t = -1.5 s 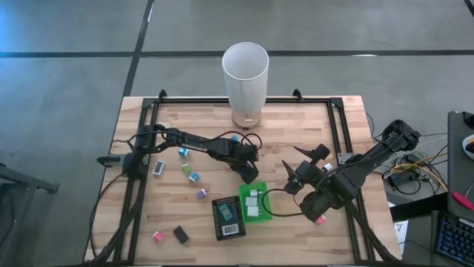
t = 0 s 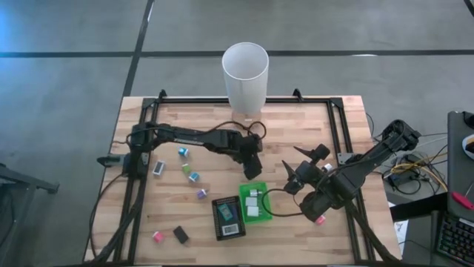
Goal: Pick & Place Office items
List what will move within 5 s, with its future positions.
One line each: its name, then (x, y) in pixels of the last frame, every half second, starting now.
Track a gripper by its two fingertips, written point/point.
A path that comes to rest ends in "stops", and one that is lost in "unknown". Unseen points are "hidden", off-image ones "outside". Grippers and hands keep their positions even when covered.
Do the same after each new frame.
dark blue box: hidden hidden hidden hidden (228, 213) (229, 219) (230, 222) (231, 225) stops
robot's left gripper: (252, 158)/(255, 164) (242, 170)/(245, 177) (230, 196)/(232, 203) (228, 208)/(231, 214) (227, 215)/(229, 220) (228, 222)/(231, 227) (228, 220)/(232, 228) (228, 217)/(231, 225) (209, 202)/(214, 208) (203, 200)/(208, 206) (201, 192)/(206, 198)

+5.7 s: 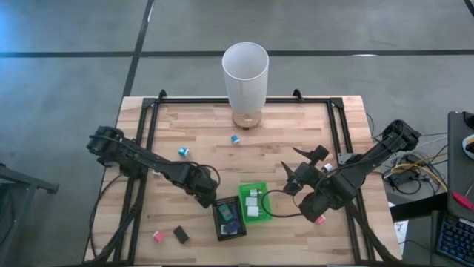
robot's left gripper: (196, 188)/(202, 193) (198, 189)/(204, 194) (198, 190)/(203, 195) (198, 191)/(202, 194) (202, 193)/(206, 197) (214, 200)/(216, 205) (220, 220)/(220, 223) (221, 217)/(222, 220) (228, 215)/(228, 217) stops
robot's right gripper: (282, 161)/(292, 149) (282, 161)/(292, 149) (282, 161)/(292, 149) (282, 162)/(292, 149) (282, 161)/(292, 149) (282, 162)/(291, 149) (261, 196)/(262, 183) (261, 224)/(256, 210) (251, 224)/(246, 211) (236, 221)/(232, 208) (233, 218)/(229, 204)

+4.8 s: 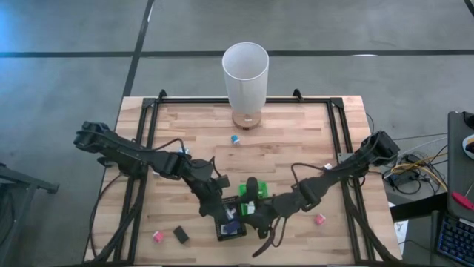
purple and white stamp: (230, 214) (232, 214) (237, 221) (238, 218) (237, 219) (237, 219) (237, 219) (238, 219) (239, 215) (241, 211) (243, 202)
robot's left gripper: (228, 219)/(228, 221) (230, 217)/(230, 220) (234, 228)/(234, 231) (236, 224)/(236, 227) (234, 224)/(234, 227) (234, 224)/(234, 227) (234, 223)/(234, 226) (235, 222)/(235, 225) (240, 217)/(240, 224) (229, 209)/(231, 214) (216, 200)/(218, 205)
robot's right gripper: (233, 218)/(230, 205) (233, 220)/(229, 206) (234, 225)/(229, 211) (235, 224)/(230, 211) (235, 224)/(230, 211) (235, 228)/(230, 214) (235, 228)/(230, 214) (234, 226)/(232, 220) (234, 224)/(232, 218) (236, 215)/(234, 209) (243, 206)/(242, 200)

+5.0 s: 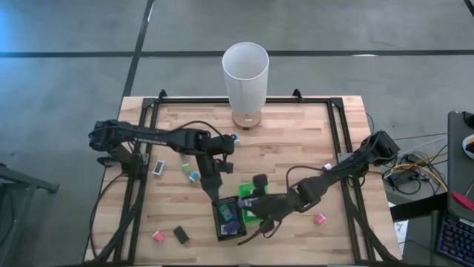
robot's left gripper: (216, 200)/(218, 205) (216, 197)/(217, 201) (218, 195)/(220, 200) (223, 188)/(225, 195) (227, 177)/(230, 186) (218, 155)/(225, 166) (223, 144)/(233, 149) (227, 140)/(237, 140) (225, 142)/(236, 140) (234, 143)/(245, 141) (236, 142)/(247, 140)
robot's right gripper: (243, 206)/(242, 200) (252, 203)/(252, 197) (260, 203)/(261, 197) (260, 202)/(261, 194) (255, 200)/(257, 187) (253, 173)/(259, 162) (253, 172)/(258, 161) (252, 174)/(257, 163) (252, 174)/(256, 162) (252, 175)/(255, 163) (253, 183)/(256, 170)

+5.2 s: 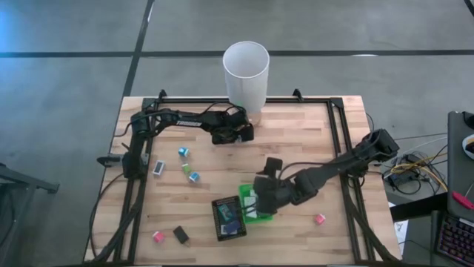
blue and white stamp: (237, 139) (238, 138) (238, 138) (237, 139) hidden hidden hidden hidden hidden (236, 158) (235, 172)
robot's left gripper: (234, 141)/(245, 139) (232, 137)/(243, 135) (234, 135)/(245, 134) (231, 137)/(242, 137) (231, 137)/(242, 140) (226, 134)/(237, 139) (225, 135)/(236, 139) (227, 136)/(235, 139) (230, 140)/(238, 145) (234, 148)/(242, 154) (236, 174)/(243, 183)

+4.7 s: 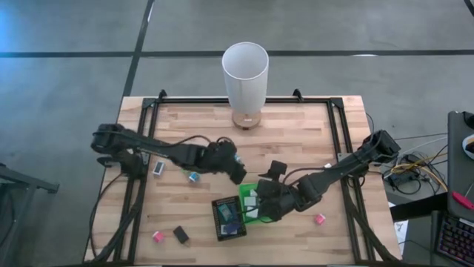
blue and white stamp: (236, 158) (235, 182) (240, 191) (243, 197) (244, 199) (244, 198) (244, 198) (244, 200) (244, 201) stops
robot's left gripper: (235, 157)/(243, 165) (237, 180)/(244, 189) (245, 189)/(249, 200) (246, 198)/(249, 209) (248, 199)/(251, 210) (248, 199)/(251, 210) (248, 199)/(251, 210) (248, 201)/(251, 212) (249, 202)/(251, 213) (249, 202)/(251, 213) (252, 208)/(254, 219)
robot's right gripper: (256, 189)/(259, 176) (257, 190)/(260, 177) (255, 199)/(255, 188) (252, 199)/(254, 187) (248, 208)/(249, 195) (246, 218)/(246, 204) (245, 216)/(245, 202) (244, 211)/(245, 198) stops

